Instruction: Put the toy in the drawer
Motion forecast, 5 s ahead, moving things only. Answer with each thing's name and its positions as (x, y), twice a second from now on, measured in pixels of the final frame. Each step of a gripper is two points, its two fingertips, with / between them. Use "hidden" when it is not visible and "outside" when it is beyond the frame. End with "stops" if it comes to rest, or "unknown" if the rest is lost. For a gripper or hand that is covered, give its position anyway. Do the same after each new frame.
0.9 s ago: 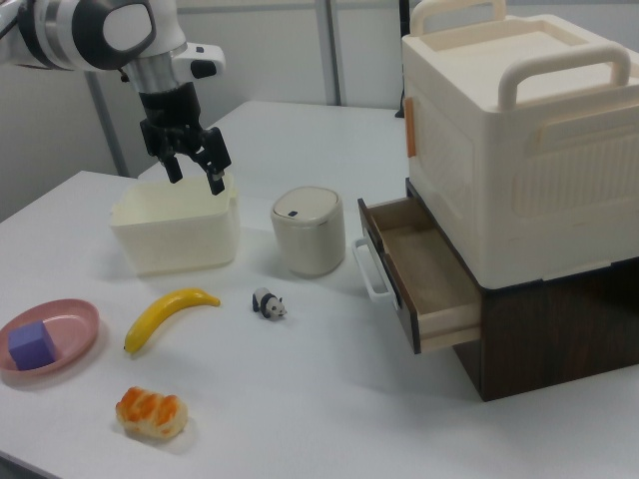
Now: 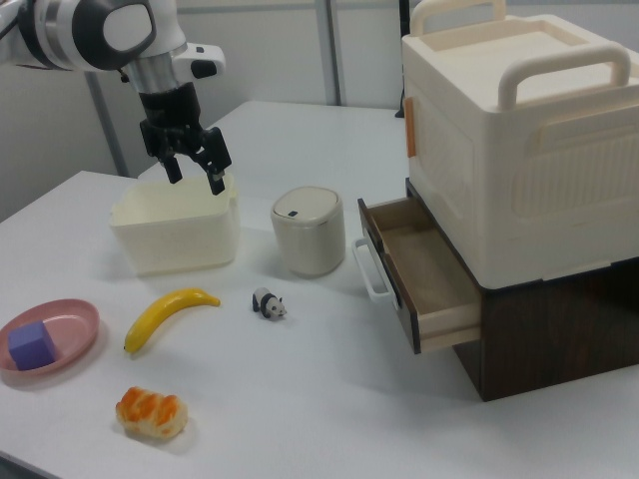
gripper: (219, 192)/(180, 182) (219, 192)/(180, 182) (219, 193)/(181, 183) (219, 193)/(181, 184) (219, 194)/(181, 185) (223, 204)/(183, 195) (228, 222)/(188, 215) (247, 244)/(205, 240) (277, 267)/(230, 277) (296, 288)/(254, 305) (289, 306)/(273, 314)

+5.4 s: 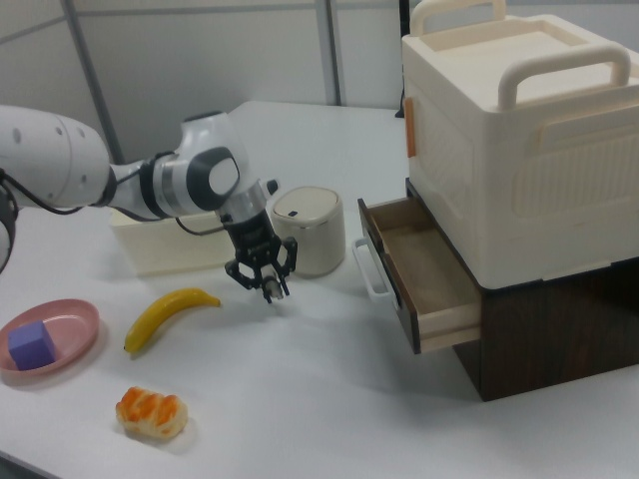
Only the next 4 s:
toy panda: (272, 284) (275, 245) (327, 246) (397, 262) (440, 274) (442, 282) (444, 289) stops
gripper: (287, 295)/(272, 302) (282, 257)/(266, 263) (337, 228)/(319, 234) (422, 233)/(404, 241) (444, 233)/(403, 251) (385, 227)/(346, 241) (319, 212)/(275, 216) (268, 204)/(228, 199) (236, 199)/(199, 193)

